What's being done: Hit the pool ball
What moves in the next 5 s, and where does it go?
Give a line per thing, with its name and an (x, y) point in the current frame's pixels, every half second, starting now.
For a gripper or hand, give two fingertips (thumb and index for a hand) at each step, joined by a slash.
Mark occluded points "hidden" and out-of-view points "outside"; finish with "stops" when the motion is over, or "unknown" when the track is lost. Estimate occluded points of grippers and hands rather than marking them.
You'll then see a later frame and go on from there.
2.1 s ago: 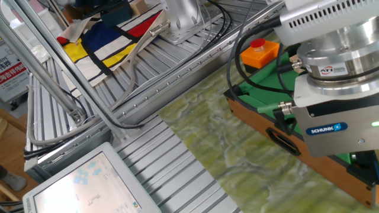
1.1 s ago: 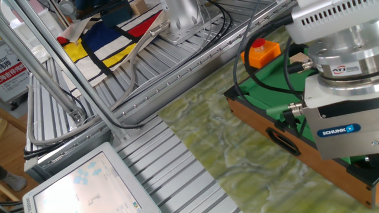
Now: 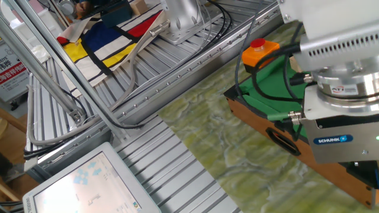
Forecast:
wooden pool cue with black handle: (372, 154) (374, 150) (373, 148) (344, 145) (297, 146) (249, 146) (241, 151) (243, 153) (249, 135) (262, 132) (306, 145)
dark teal box: (115, 13) (115, 13) (115, 13) (115, 13) hidden hidden hidden hidden (95, 28) stops
robot gripper: (375, 188)/(378, 186) (377, 180)/(378, 179) (373, 179)/(377, 178) (339, 174)/(358, 174) (286, 172)/(304, 175) (233, 171)/(251, 176) (222, 176)/(239, 181) (223, 179)/(239, 184) (230, 154)/(244, 159) (245, 147)/(258, 151) (296, 164)/(312, 165)
human hand on the left: outside outside outside outside outside outside outside (27, 13)/(31, 20) (70, 14)/(74, 22) (110, 4)/(119, 5) (125, 3)/(133, 7)

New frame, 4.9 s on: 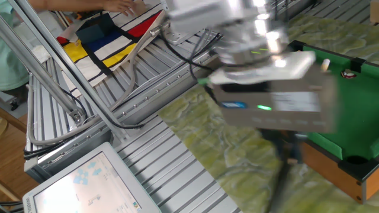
wooden pool cue with black handle: (295, 145) (349, 145) (362, 133) (366, 129) (364, 128) (358, 126) (353, 127) (364, 130) hidden hidden (338, 114)
dark teal box: (95, 28) (95, 28) (95, 28) (95, 28) (94, 30) (92, 32) (83, 38) stops
robot gripper: (282, 162)/(297, 163) (351, 175)/(370, 171) (374, 171)/(378, 163) (378, 167)/(378, 157) (375, 164)/(378, 155) (369, 163)/(378, 155) (364, 165)/(378, 158) (378, 169)/(378, 162) (371, 163)/(375, 154) (351, 149)/(364, 141) (342, 142)/(359, 134)
human hand on the left: (129, 2)/(137, 7) (110, 4)/(117, 7) (96, 10)/(95, 19) (86, 6)/(89, 13) (81, 10)/(86, 16) (78, 22)/(82, 28) (50, 9)/(54, 17) outside outside outside outside

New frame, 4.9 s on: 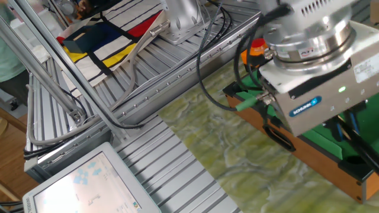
wooden pool cue with black handle: (336, 114) (347, 114) (358, 115) (354, 118) (353, 119) (353, 123) (353, 125) (351, 124) (347, 124) (343, 125) (341, 124)
white paper roll: hidden hidden (107, 17) (98, 12) (101, 11) (102, 8) (105, 7) (104, 14) (103, 18) stops
robot gripper: (339, 141)/(357, 133) (354, 146)/(368, 138) (368, 151)/(378, 143) (364, 153)/(378, 145) (363, 155)/(378, 146) (364, 162)/(378, 154) (365, 167)/(378, 159) (362, 164)/(378, 157) (355, 162)/(373, 155) (349, 160)/(368, 153) (347, 158)/(365, 151)
human hand on the left: outside outside (98, 8)/(106, 12) (92, 4)/(99, 6) (94, 3)/(101, 4) (95, 2)/(103, 5) (97, 1)/(105, 4) (94, 7)/(102, 8) (92, 12)/(101, 14) stops

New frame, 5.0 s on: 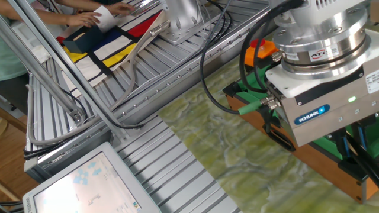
wooden pool cue with black handle: (341, 124) (339, 126) (338, 127) (337, 129) (338, 132) (337, 131) (338, 121) (339, 120) (338, 143) (341, 138) (344, 137)
white paper roll: (103, 19) (111, 16) (114, 15) (115, 15) (115, 15) (113, 15) (111, 16) stops
robot gripper: (347, 158)/(365, 151) (341, 154)/(360, 148) (339, 153)/(358, 148) (337, 155)/(356, 149) (339, 160)/(359, 155) (338, 158)/(357, 153) (336, 144)/(356, 138) (336, 143)/(356, 137) (335, 169)/(355, 164) (339, 159)/(358, 154) (343, 158)/(361, 153)
human hand on the left: (92, 12)/(101, 15) (101, 9)/(111, 10) (102, 6)/(112, 6) (103, 6)/(113, 6) (104, 7)/(114, 7) (107, 5)/(117, 7) (90, 15)/(97, 19) (77, 29)/(84, 34) (105, 3)/(115, 6) (82, 23)/(86, 29) (76, 30)/(83, 36)

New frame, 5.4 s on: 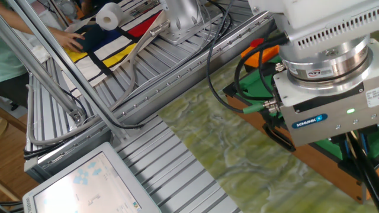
wooden pool cue with black handle: (347, 137) (345, 150) (346, 162) (352, 154) (349, 146) (343, 145) (340, 144) (339, 144) (341, 143) stops
dark teal box: (85, 38) (83, 32) (81, 25) hidden hidden hidden hidden hidden hidden hidden hidden
robot gripper: (346, 159)/(364, 153) (346, 176)/(365, 171) (349, 195)/(369, 189) (357, 189)/(377, 183) (356, 180)/(374, 174) (348, 175)/(367, 169) (343, 173)/(363, 167) (339, 172)/(361, 166) (335, 174)/(368, 164) (324, 175)/(365, 163) (291, 173)/(326, 163)
human hand on the left: (76, 34)/(85, 38) (76, 28)/(81, 35) (76, 22)/(76, 31) outside outside outside outside outside outside outside outside

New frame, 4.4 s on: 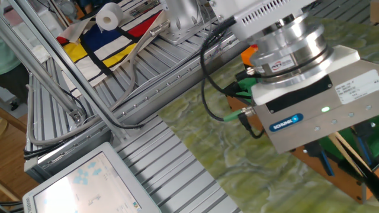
robot gripper: (331, 176)/(372, 163) (297, 173)/(334, 163) (265, 172)/(294, 165) (250, 171)/(264, 172) (254, 159)/(262, 161) (265, 125)/(273, 127) (279, 111)/(288, 112) (286, 121)/(295, 122) (277, 130)/(286, 132) (283, 110)/(291, 112) (294, 85)/(303, 86)

